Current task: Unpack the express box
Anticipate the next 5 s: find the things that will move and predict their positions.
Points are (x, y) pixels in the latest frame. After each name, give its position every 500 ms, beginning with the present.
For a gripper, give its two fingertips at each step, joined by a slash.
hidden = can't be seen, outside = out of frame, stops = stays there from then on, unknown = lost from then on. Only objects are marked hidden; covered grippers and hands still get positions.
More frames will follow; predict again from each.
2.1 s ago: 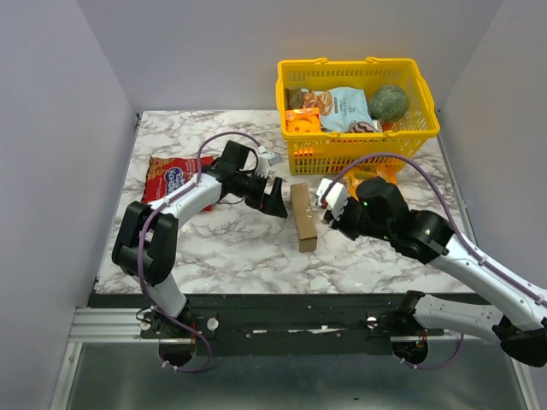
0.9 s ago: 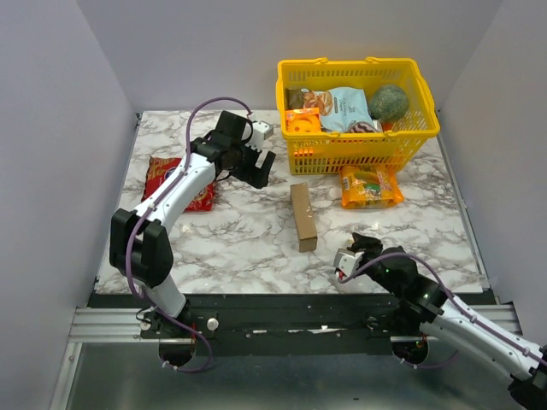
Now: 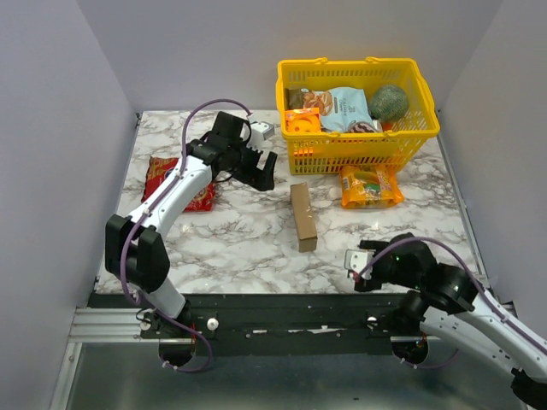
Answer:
brown cardboard box: (303, 217) (303, 217) (303, 217) (300, 218) (297, 218) (297, 219) (299, 220) (299, 220) (297, 220) (292, 220) (280, 213)
robot's left gripper: (252, 175)/(273, 187) (258, 180)/(279, 188) (260, 182)/(280, 192) (252, 186)/(273, 195) (263, 181)/(285, 192) (284, 193)/(304, 209) (286, 193)/(306, 209) (290, 198)/(312, 211) (290, 204)/(307, 213) (289, 207)/(300, 207) (280, 198)/(288, 196)
robot's right gripper: (354, 271)/(358, 246) (326, 222)/(333, 210) (322, 212)/(326, 206) (314, 229)/(317, 222) (307, 224)/(309, 220) (329, 214)/(332, 212) (328, 218)/(330, 216) (325, 218)/(328, 216) (322, 217)/(324, 215) (305, 218)/(307, 216) (297, 219)/(299, 218)

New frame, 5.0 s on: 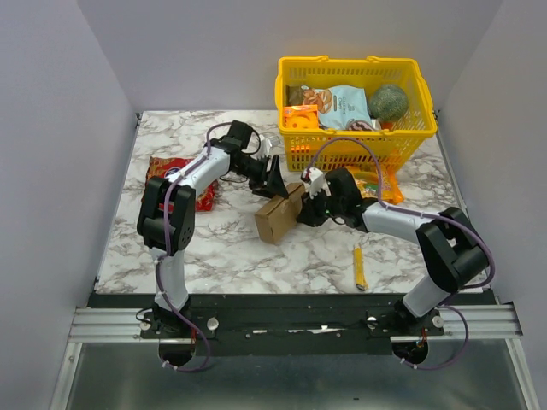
brown cardboard box: (280, 214) (280, 211) (280, 209) (274, 202) (263, 206) (262, 206) (257, 203) (267, 216) (265, 220) (261, 212) (262, 209)
robot's left gripper: (280, 198)/(289, 196) (281, 196)/(288, 194) (282, 192)/(286, 187) (271, 186)/(275, 182) (259, 192)/(268, 194) (259, 191)/(268, 199) (258, 189)/(267, 195) (272, 200)/(277, 198) (266, 205)/(273, 193) (240, 179)/(260, 183) (250, 192)/(267, 202)
robot's right gripper: (297, 219)/(299, 218) (294, 217)/(296, 215) (294, 214)/(296, 212) (296, 209)/(299, 204) (298, 210)/(301, 204) (291, 204)/(294, 199) (291, 204)/(294, 199) (276, 229)/(278, 225) (277, 225)/(279, 221) (275, 214)/(277, 210) (291, 194)/(294, 190)

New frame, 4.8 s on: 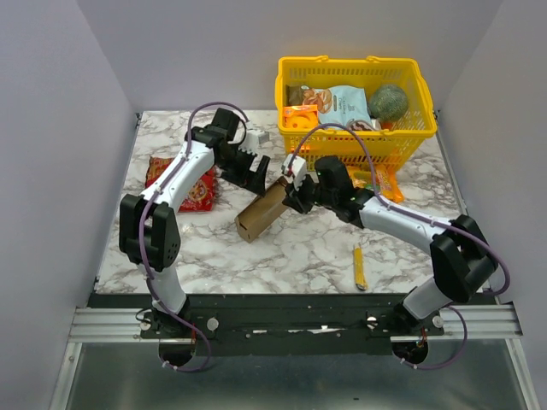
brown cardboard box: (262, 210) (262, 207) (264, 207) (270, 206) (275, 209) (276, 217) (277, 220) (278, 219) (279, 219) (281, 214) (284, 213)
small blue-purple toy: hidden hidden hidden hidden (288, 210) (286, 216) hidden hidden hidden hidden (324, 202)
robot's left gripper: (245, 186)/(264, 195) (254, 194)/(257, 196) (256, 194)/(256, 194) (263, 191)/(263, 191) (266, 192)/(266, 192) (269, 196)/(269, 196) (270, 197)/(270, 197) (268, 195)/(268, 195) (268, 195)/(268, 195) (270, 195)/(270, 195) (268, 190)/(268, 190)
robot's right gripper: (283, 201)/(286, 197) (291, 197)/(294, 193) (273, 189)/(275, 186) (283, 206)/(284, 204) (308, 218)/(309, 216) (289, 224)/(299, 202) (283, 222)/(293, 203) (283, 228)/(292, 209) (285, 223)/(290, 211) (288, 216)/(292, 202) (350, 206)/(358, 194)

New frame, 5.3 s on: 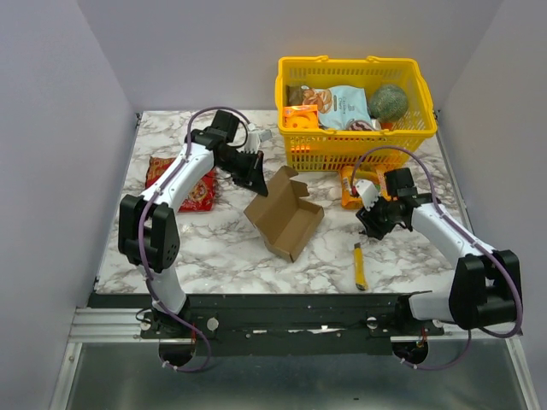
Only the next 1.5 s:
brown cardboard box: (285, 216) (290, 222) (296, 226) (296, 226)
robot's left gripper: (268, 193)/(268, 193) (260, 189)/(276, 194) (231, 148)/(252, 159) unknown
robot's right gripper: (369, 233)/(377, 222) (364, 208)/(381, 188) (374, 156)/(403, 148) unknown

